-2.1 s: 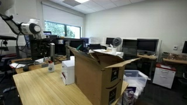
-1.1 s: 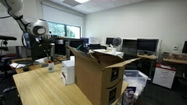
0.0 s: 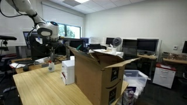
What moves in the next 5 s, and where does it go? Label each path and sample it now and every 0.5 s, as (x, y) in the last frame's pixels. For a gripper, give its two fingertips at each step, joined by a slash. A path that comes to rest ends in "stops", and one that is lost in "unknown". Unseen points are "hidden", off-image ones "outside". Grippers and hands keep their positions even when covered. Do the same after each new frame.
dark green marker: (53, 57) (53, 58) (52, 58) (51, 59) (52, 59) (53, 59) (53, 60) (52, 61) (50, 62) (50, 63) (50, 64)
gripper: (53, 51)/(51, 51) (54, 51)/(52, 51) (54, 51)/(52, 51) (52, 51)/(51, 51) (53, 51)/(52, 51) (55, 51)/(53, 51) (55, 52)/(53, 52) (53, 54)/(51, 54) (51, 55)/(50, 54) stops

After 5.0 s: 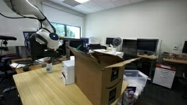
dark green marker: (50, 64) (50, 64) (49, 65) (49, 65) (49, 65) (49, 65) (49, 64) (50, 65) (55, 69) (58, 70) (59, 69)
gripper: (52, 55)/(50, 55) (51, 55)/(49, 55) (50, 56)/(48, 55) (51, 56)/(47, 55) (53, 56)/(45, 55) (53, 55)/(44, 54) (51, 55)/(42, 57) (52, 63)/(43, 65) (56, 57)/(48, 60) (51, 52)/(43, 54) (52, 53)/(43, 54)

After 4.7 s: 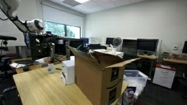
gripper: (51, 52)/(42, 54) (52, 54)/(44, 56) (52, 59)/(44, 61) (54, 62)/(46, 64) (58, 63)/(50, 65) (60, 65)/(53, 67) (59, 67)/(55, 68) (59, 66)/(55, 68) (58, 67)/(56, 68) (58, 66)/(54, 68) (57, 67)/(54, 69)

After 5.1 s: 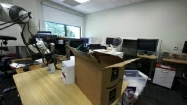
dark green marker: (59, 69) (57, 70) stops
gripper: (57, 68)/(54, 69) (55, 68)/(55, 68) (55, 67)/(55, 68) (59, 65)/(55, 67) (59, 65)/(53, 68) (58, 65)/(50, 68) (59, 66)/(51, 68) (60, 67)/(52, 69) (59, 68)/(53, 70) (58, 69)/(55, 69) (57, 69)/(56, 69)

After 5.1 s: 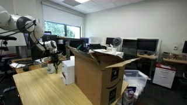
dark green marker: (56, 71) (56, 68) (56, 62) (55, 56) (55, 52) (56, 51) (56, 51) (55, 52) (53, 52) (52, 53) (51, 54)
gripper: (57, 69)/(56, 69) (57, 67)/(56, 67) (56, 61)/(56, 61) (56, 56)/(55, 56) (57, 51)/(56, 51) (57, 49)/(56, 49) (57, 49)/(57, 49) (56, 48)/(56, 48) (54, 48)/(53, 48) (52, 48)/(51, 48) (52, 49)/(51, 49)

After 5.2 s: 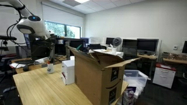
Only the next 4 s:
dark green marker: (51, 54) (51, 56) (52, 59) (52, 61) (52, 63) (52, 64) stops
gripper: (52, 49)/(51, 49) (52, 50)/(51, 50) (51, 52)/(50, 52) (51, 54)/(50, 54) (51, 57)/(50, 57) (52, 59)/(50, 58) (53, 59)/(48, 58) (54, 55)/(45, 56) (53, 59)/(44, 61)

